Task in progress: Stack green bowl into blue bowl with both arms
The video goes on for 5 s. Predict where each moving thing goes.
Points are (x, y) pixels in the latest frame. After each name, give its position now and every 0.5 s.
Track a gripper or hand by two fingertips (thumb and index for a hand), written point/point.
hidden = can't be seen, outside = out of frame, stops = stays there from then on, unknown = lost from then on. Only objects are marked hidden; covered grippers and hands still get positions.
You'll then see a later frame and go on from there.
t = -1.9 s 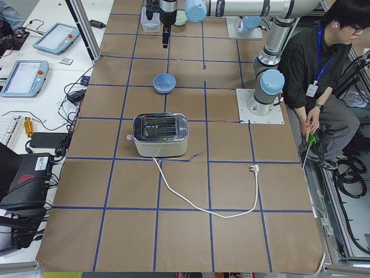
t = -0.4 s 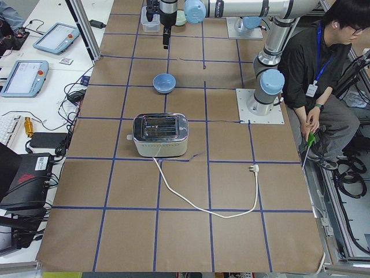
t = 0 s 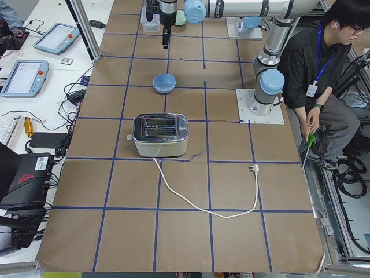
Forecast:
blue bowl: (164, 83) (164, 83) (164, 83) (164, 83) (164, 83) (163, 81) (163, 77) (165, 61) (167, 51) stops
robot's left gripper: (166, 51)/(168, 39) (166, 52)/(168, 41) (167, 63)/(168, 52) (162, 85)/(163, 74) (159, 97)/(161, 86) (165, 97)/(165, 94) (164, 89)/(164, 88) (167, 66)/(167, 65) (171, 57)/(171, 57) (171, 59)/(171, 59) (171, 61)/(170, 60)
robot's right gripper: outside outside outside outside outside outside outside (172, 6)/outside (172, 16)/(173, 9) (175, 23)/(177, 16) (178, 28)/(179, 22)

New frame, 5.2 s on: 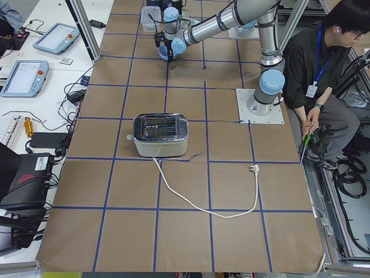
green bowl: (179, 18) hidden hidden hidden hidden hidden (166, 39) (167, 43) (168, 46) (169, 49) (168, 50)
hand on the left: (308, 133)/(304, 141) (308, 133)/(304, 141) (308, 133)/(304, 141) (308, 133)/(305, 140) (312, 129)/(311, 136) (317, 124)/(318, 132) (321, 121)/(323, 127) (326, 117)/(329, 123) (331, 113)/(334, 119) (333, 111)/(336, 117) (328, 105)/(332, 111)
hand on the right: (307, 122)/(309, 132) (307, 122)/(309, 132) (307, 122)/(309, 132) (307, 121)/(310, 132) (312, 120)/(315, 130) (316, 118)/(321, 128) (318, 118)/(323, 127) (317, 120)/(321, 128) (317, 121)/(318, 129) (321, 121)/(323, 128) (327, 120)/(330, 127)
robot's left gripper: (170, 63)/(170, 58) (165, 61)/(165, 51) (168, 59)/(169, 49) (171, 48)/(171, 37) stops
robot's right gripper: (180, 29)/(180, 25) (179, 26)/(180, 26) (174, 19)/(174, 19) (167, 19)/(167, 18) (162, 31)/(162, 30) (159, 43)/(159, 43) (162, 49)/(163, 48) (165, 51)/(166, 50) (166, 52)/(166, 52) (165, 53)/(166, 51) (155, 45)/(159, 37)

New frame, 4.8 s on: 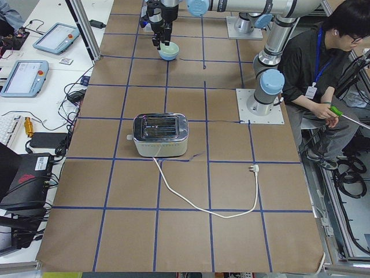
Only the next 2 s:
hand on the left: (332, 111)/(336, 116) (319, 96)/(325, 103) (314, 89)/(321, 96) (315, 89)/(322, 96) (316, 90)/(324, 95)
robot's right gripper: (160, 51)/(163, 45) (149, 24)/(154, 17) outside outside outside

